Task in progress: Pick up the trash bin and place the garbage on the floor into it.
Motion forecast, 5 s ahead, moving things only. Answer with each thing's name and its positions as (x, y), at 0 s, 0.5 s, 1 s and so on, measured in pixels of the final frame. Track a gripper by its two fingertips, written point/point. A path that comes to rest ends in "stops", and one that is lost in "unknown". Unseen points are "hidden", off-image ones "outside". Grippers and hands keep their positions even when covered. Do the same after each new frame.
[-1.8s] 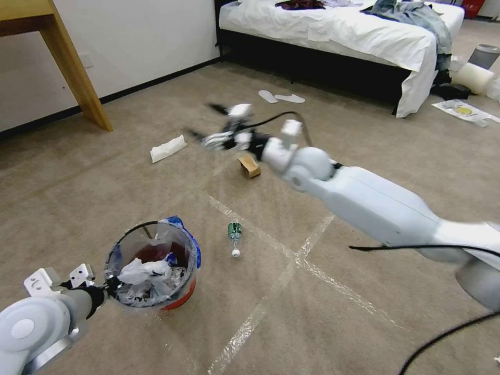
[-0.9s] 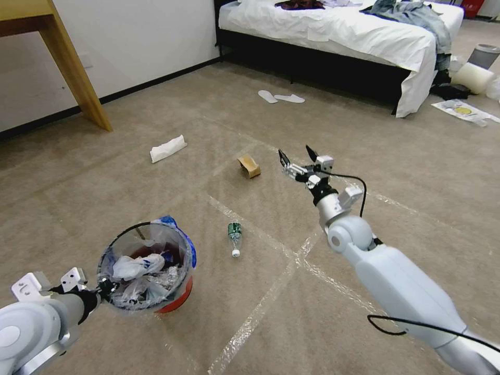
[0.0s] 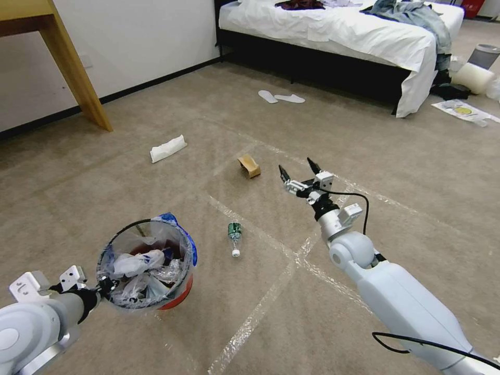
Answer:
red trash bin with plastic liner: (147, 262) (145, 262) (150, 264) (153, 266) (156, 269) (156, 270) (158, 270) (160, 270) (162, 270) stops
robot's left gripper: (118, 282)/(118, 282) (116, 282)/(116, 282) (121, 282)/(122, 282) (123, 284)/(123, 284) (126, 286)/(127, 286) (126, 288)/(127, 288) (128, 287)/(128, 287) (131, 287)/(131, 287) (133, 287)/(133, 287) stops
robot's right gripper: (310, 158)/(281, 165) (279, 180)/(253, 185) (244, 211)/(217, 216) (258, 221)/(232, 226) (258, 227)/(233, 231) (258, 234)/(233, 235) (260, 235)/(236, 236) (258, 235)/(235, 236) (258, 237)/(236, 238) (255, 235)/(233, 238) (254, 237)/(232, 240)

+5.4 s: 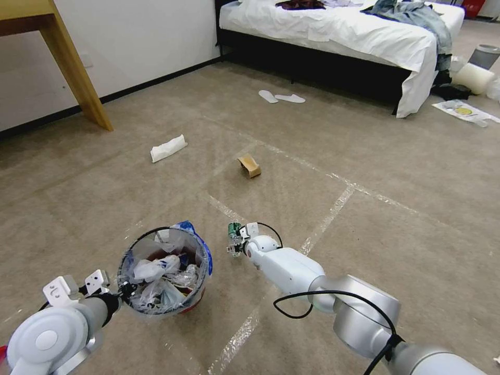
red trash bin with plastic liner: (165, 270) (166, 271) (168, 271) (170, 272) (171, 271) (172, 270) (173, 269) (175, 269) (179, 270) (181, 272) (184, 272)
robot's left gripper: (136, 287)/(136, 286) (138, 288)/(138, 288) (139, 289)/(139, 289) (142, 289)/(143, 289) (141, 287)/(141, 287) (144, 286)/(144, 286) (145, 286)/(145, 285) (145, 284)/(146, 284) (150, 285)/(150, 285) (151, 286)/(151, 286) (157, 287)/(157, 287)

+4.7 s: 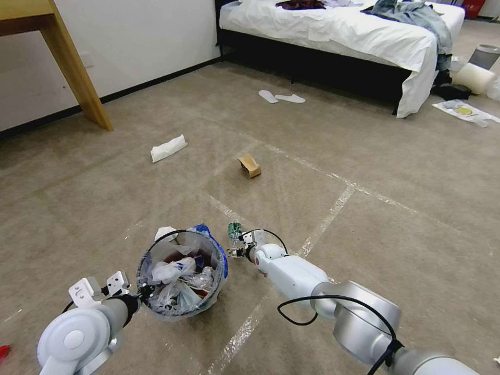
red trash bin with plastic liner: (182, 273) (186, 272) (189, 272) (191, 273) (192, 270) (190, 264) (189, 263) (190, 264) (191, 265) (195, 266) (198, 268)
robot's left gripper: (153, 288)/(154, 288) (157, 287)/(157, 287) (160, 287)/(160, 287) (164, 286)/(164, 286) (164, 284)/(164, 284) (162, 279)/(162, 279) (162, 277)/(162, 277) (163, 277)/(163, 277) (163, 280)/(163, 280) (169, 280)/(169, 280) (170, 281)/(171, 281)
robot's right gripper: (249, 245)/(228, 249) (249, 244)/(228, 247) (242, 245)/(231, 247) (238, 245)/(232, 246) (234, 241)/(234, 241) (230, 230)/(230, 230) (238, 216)/(234, 217) (246, 225)/(231, 228) (248, 229)/(227, 232) (250, 232)/(229, 236) (249, 235)/(228, 240)

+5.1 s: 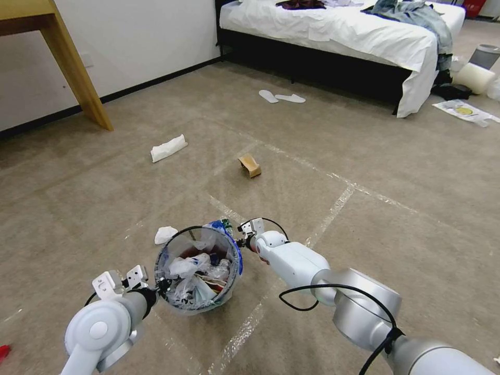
red trash bin with plastic liner: (198, 268) (201, 270) (205, 273) (207, 273) (207, 272) (206, 269) (202, 263) (194, 256) (185, 247) (181, 245) (177, 242)
plastic bottle with green label: (228, 232) (228, 232) (228, 232) (227, 232) (227, 231) (226, 228) (222, 216) (212, 195) (196, 163) (198, 117) (175, 91)
robot's left gripper: (171, 281)/(171, 281) (173, 284)/(173, 284) (175, 284)/(175, 284) (182, 286)/(182, 286) (180, 284)/(180, 284) (179, 282)/(179, 282) (174, 276)/(175, 276) (168, 270)/(168, 270) (160, 261)/(160, 261) (154, 261)/(154, 261) (154, 260)/(154, 259)
robot's right gripper: (249, 236)/(228, 241) (249, 235)/(228, 241) (246, 237)/(229, 242) (240, 245)/(232, 247) (238, 248)/(233, 249) (238, 246)/(234, 247) (232, 230)/(227, 232) (225, 213)/(220, 214) (203, 187)/(197, 189) (214, 147)/(208, 149) (201, 118)/(195, 121)

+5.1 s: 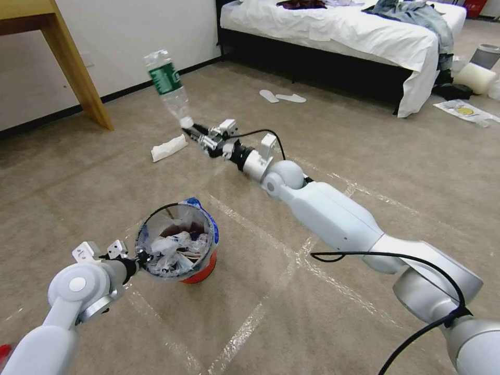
red trash bin with plastic liner: (177, 241) (174, 237) (173, 235) (173, 236) (170, 238) (165, 239) (163, 240) (165, 240) (165, 240) (161, 239) (158, 239)
plastic bottle with green label: (169, 87) (160, 134) (159, 171) (155, 186) (153, 193) (149, 199) (143, 208) (140, 221) (149, 240) (158, 243) (167, 247)
robot's left gripper: (153, 258)/(153, 258) (150, 252)/(150, 252) (149, 251)/(149, 251) (149, 253)/(150, 253) (145, 256)/(145, 256) (140, 260)/(140, 259) (139, 257)/(139, 257) (141, 254)/(141, 254) (142, 255)/(142, 255) (131, 252)/(131, 252) (128, 251)/(129, 250)
robot's right gripper: (194, 122)/(188, 126) (186, 166)/(182, 172) (189, 199)/(185, 205) (182, 211)/(178, 217) (183, 208)/(180, 214) (179, 217)/(176, 224) (176, 226)/(173, 233) (172, 233)/(169, 240) (176, 222)/(168, 242) (188, 208)/(176, 237) (201, 159)/(185, 185)

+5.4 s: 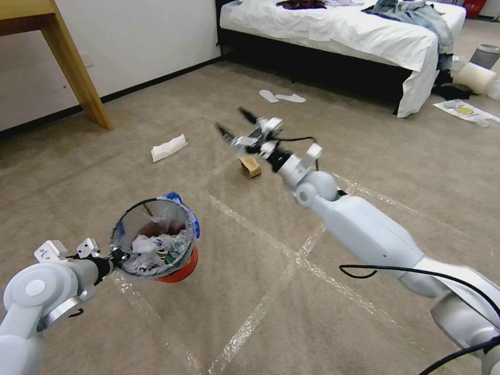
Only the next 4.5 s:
red trash bin with plastic liner: (155, 238) (154, 242) (154, 245) (154, 248) (150, 252) (140, 255) (134, 257) stops
plastic bottle with green label: (173, 249) (175, 254) (176, 258) (177, 262) (174, 267) (165, 269) (160, 271) stops
robot's left gripper: (129, 256)/(130, 256) (122, 265)/(122, 265) (126, 265)/(126, 265) (127, 267)/(127, 267) (121, 270)/(122, 270) (108, 274)/(108, 274) stops
robot's right gripper: (246, 105)/(223, 120) (331, 109)/(301, 110) (371, 147)/(338, 146) (377, 166)/(341, 168) (365, 179)/(330, 182) (362, 180)/(327, 183) (359, 180)/(324, 185) (355, 183)/(320, 188) (351, 183)/(317, 188) (351, 183)/(317, 189)

